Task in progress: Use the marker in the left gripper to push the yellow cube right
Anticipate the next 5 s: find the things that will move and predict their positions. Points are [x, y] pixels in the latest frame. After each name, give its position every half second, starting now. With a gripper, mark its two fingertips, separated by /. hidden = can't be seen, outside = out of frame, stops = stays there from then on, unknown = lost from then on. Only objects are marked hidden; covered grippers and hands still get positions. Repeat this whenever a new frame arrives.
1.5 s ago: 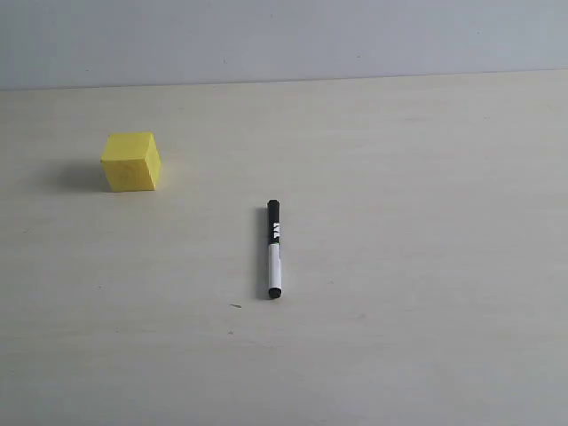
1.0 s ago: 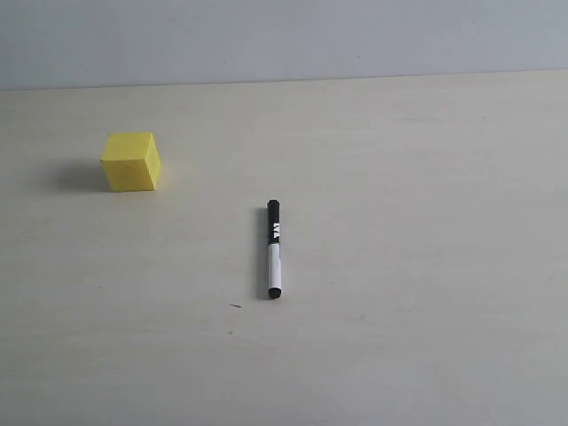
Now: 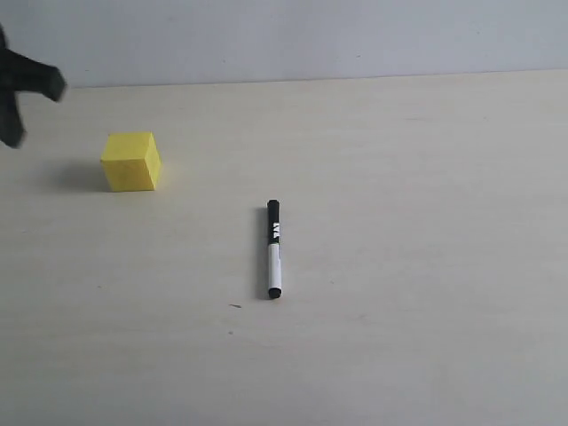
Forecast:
robot's left gripper: outside/[10, 134] [229, 202]/[276, 204] [250, 240]/[299, 232] [251, 242]/[301, 239] [253, 254]/[302, 252] [255, 238]/[301, 242] [251, 258]/[296, 262] [263, 265]/[298, 268] [260, 264]/[301, 268] stops

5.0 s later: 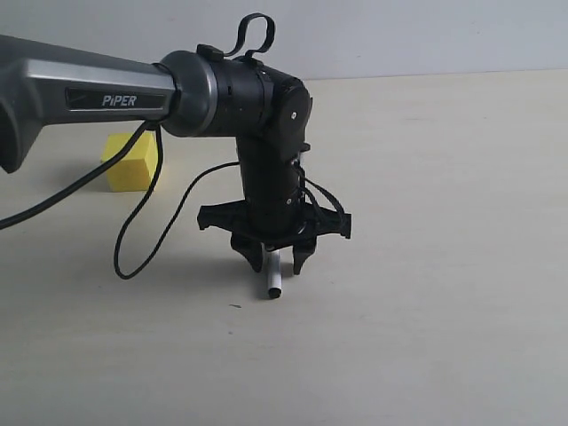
yellow cube: [131, 162] [131, 162] [131, 162] [131, 162] [131, 162] [131, 162] [142, 161] [155, 160] [169, 160] [195, 156] [207, 156]
black and white marker: [274, 248] [260, 193] [246, 137] [128, 57] [26, 112] [43, 160] [60, 168] [77, 166] [94, 164] [101, 153] [123, 153]
robot's left gripper: [259, 267]/[299, 271] [270, 267]/[287, 269] [249, 193]/[260, 205] [89, 43]/[94, 58] outside [22, 168]/[18, 179] [19, 168]/[14, 178] [74, 165]/[69, 176] [44, 171]/[40, 181] [82, 151]/[79, 162] [116, 154]/[112, 164]

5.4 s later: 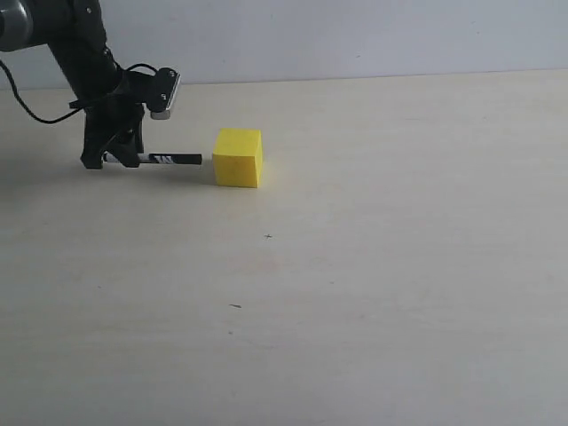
yellow cube: [238, 157] [238, 157] [261, 158] [284, 159] [306, 160] [322, 161] [335, 162] [336, 162] [336, 162] [350, 160] [350, 160]
black and white marker: [152, 159] [166, 158] [175, 152] [183, 146] [198, 143] [236, 153] [260, 162] [230, 166] [259, 152] [251, 157] [246, 127]
robot's left gripper: [138, 156]/[134, 166] [150, 156]/[146, 166] [168, 163]/[166, 173] [194, 149]/[193, 160] [180, 138]/[179, 149] [203, 145]/[202, 156] [240, 155]/[238, 166] [211, 164]/[210, 175] [242, 151]/[242, 162] [233, 156]/[233, 167] [225, 126]/[227, 137]

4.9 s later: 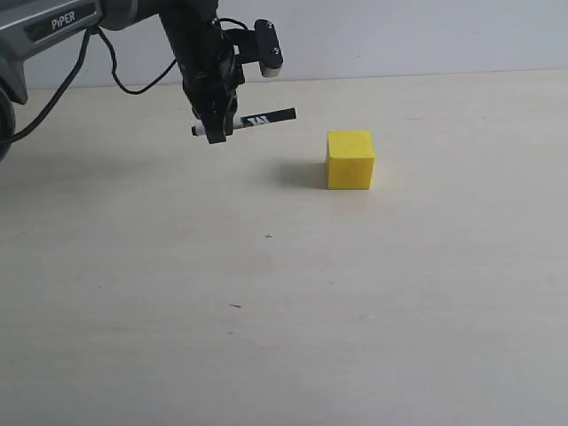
yellow cube: [350, 160] [350, 160] [359, 160] [369, 160] [384, 160] [399, 159] [399, 159] [399, 159] [399, 159] [403, 159] [416, 159]
black and white marker: [244, 122] [252, 146] [263, 152] [274, 158] [296, 161] [313, 162] [281, 160] [277, 154] [306, 153] [330, 155] [335, 159]
robot's left gripper: [225, 124]/[226, 135] [231, 146]/[232, 157] [232, 150]/[232, 161] [277, 158]/[277, 170] [260, 169]/[261, 180] [280, 161]/[281, 173] [262, 160]/[263, 171] [263, 148]/[264, 160] [299, 150]/[300, 163] [302, 149]/[303, 163] [326, 159]/[327, 173]

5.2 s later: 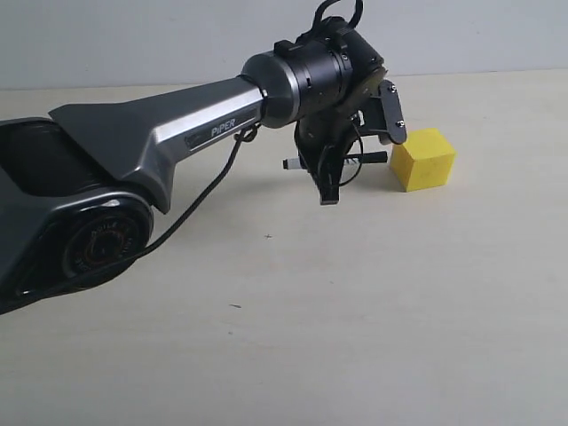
yellow cube: [422, 159] [435, 156] stops
black and white marker: [335, 161] [370, 154] [327, 133] [283, 178] [272, 229] [264, 230] [267, 237] [265, 239] [265, 246] stops
robot's left gripper: [314, 157]/[316, 170] [345, 154]/[350, 167] [309, 123]/[317, 135] [275, 182]/[289, 187] [262, 242]/[278, 242] [269, 247]/[286, 244] [265, 259]/[282, 255] [262, 262]/[279, 259] [260, 271]/[276, 269] [255, 271]/[294, 264] [241, 190]/[244, 190]

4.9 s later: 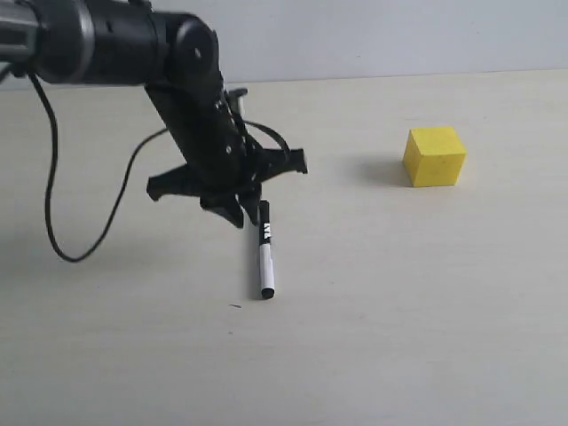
robot's left gripper: [244, 224]/[259, 221] [277, 134]/[277, 134] [247, 186]/[248, 187] [247, 186]/[248, 186] [107, 187]/[107, 187] outside outside outside stops

